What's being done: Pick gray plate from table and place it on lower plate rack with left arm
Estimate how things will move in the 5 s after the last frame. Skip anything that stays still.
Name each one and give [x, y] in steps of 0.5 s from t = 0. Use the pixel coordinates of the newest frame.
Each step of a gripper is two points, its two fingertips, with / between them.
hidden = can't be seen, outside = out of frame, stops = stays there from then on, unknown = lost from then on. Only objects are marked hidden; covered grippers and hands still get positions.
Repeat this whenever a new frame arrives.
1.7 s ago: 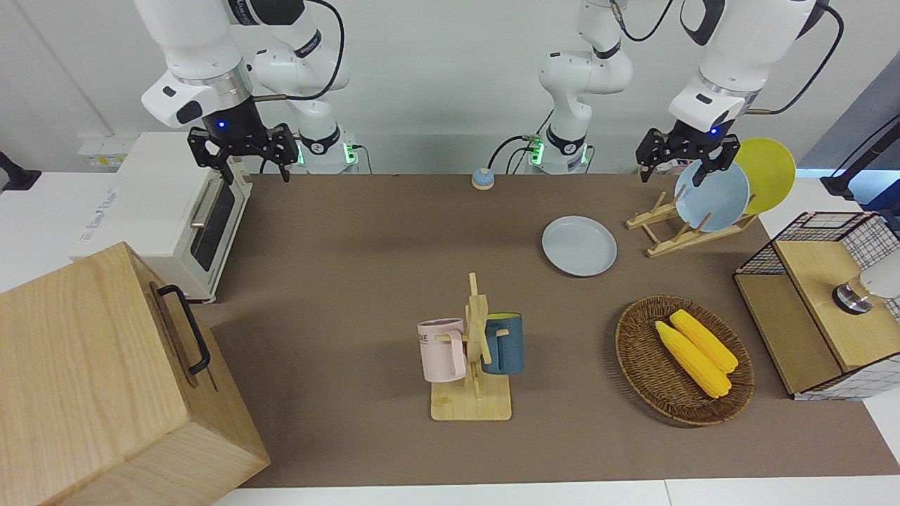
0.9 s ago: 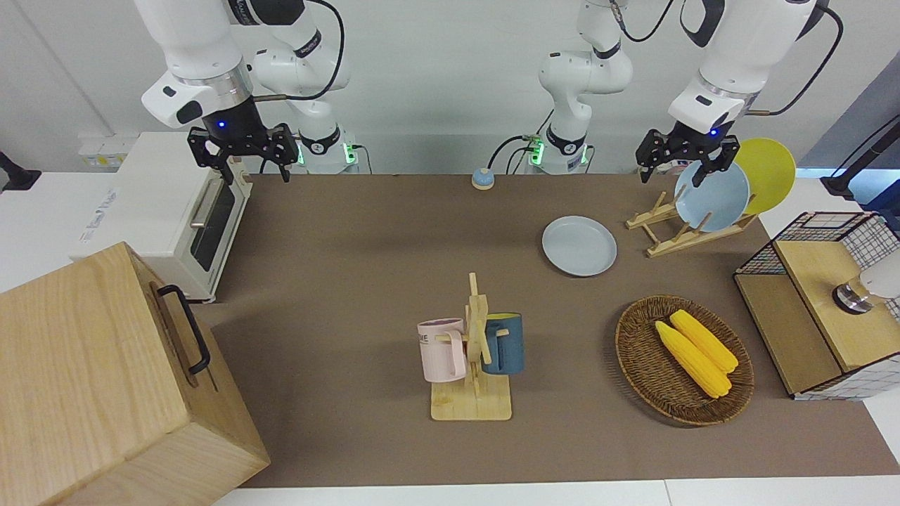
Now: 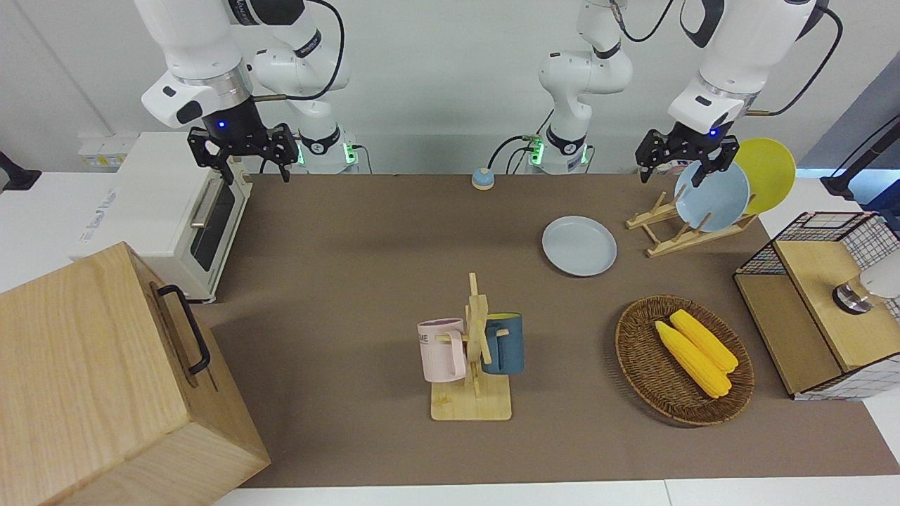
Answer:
robot's left gripper: [646, 180]/[693, 183] [643, 180]/[690, 184] [635, 180]/[680, 183] [620, 193]/[662, 195] [606, 212]/[645, 214] [599, 228]/[635, 229] [597, 234]/[632, 234] [595, 245]/[628, 244] [594, 247]/[627, 246] [598, 249]/[620, 249] [608, 250]/[610, 250]

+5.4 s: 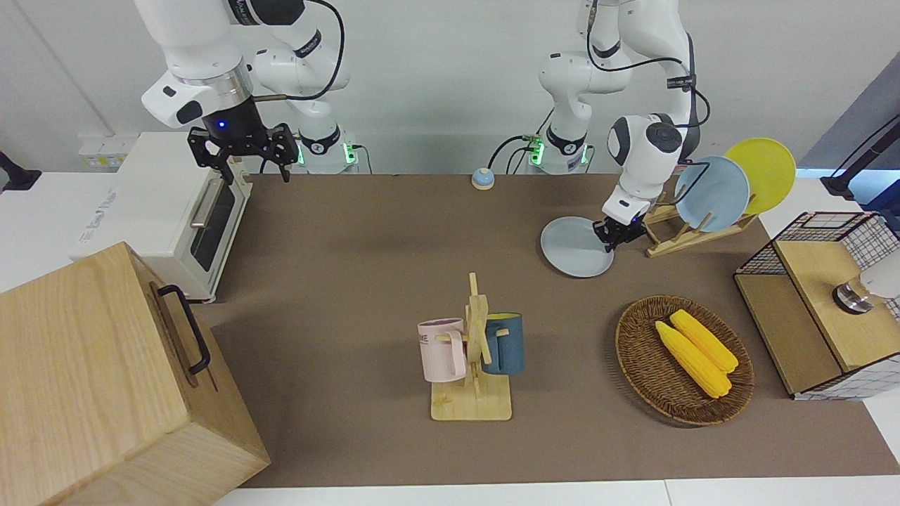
gray plate: [578, 246] [578, 246] [583, 236] [596, 214] [628, 196] [644, 191] [658, 187] [666, 189] [674, 192] [675, 197] [675, 202]
robot's left gripper: [609, 250]/[610, 250] [610, 248]/[610, 248] [618, 233]/[619, 233] [630, 207]/[630, 207] [671, 184]/[672, 184] [686, 169]/[687, 169] [693, 155]/[694, 154] [701, 157]/[702, 157] [700, 160]/[700, 159] [702, 164]/[702, 163] [696, 173]/[697, 173]

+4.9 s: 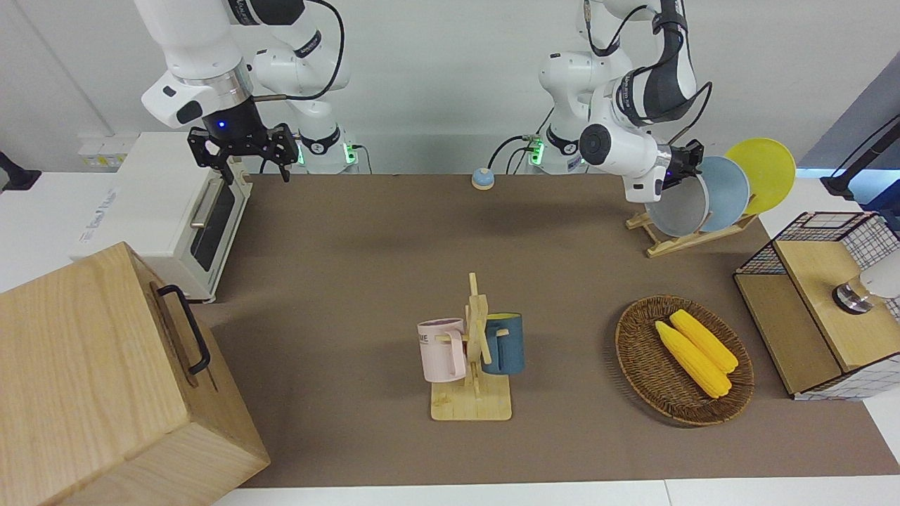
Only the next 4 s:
robot's left gripper: [698, 171]/[698, 171] [692, 180]/[693, 179] [688, 182]/[689, 181] [671, 194]/[699, 168] [664, 198]/[695, 169] [648, 203]/[683, 174] [633, 190]/[674, 170] [620, 182]/[665, 171] [630, 171]/[676, 168]

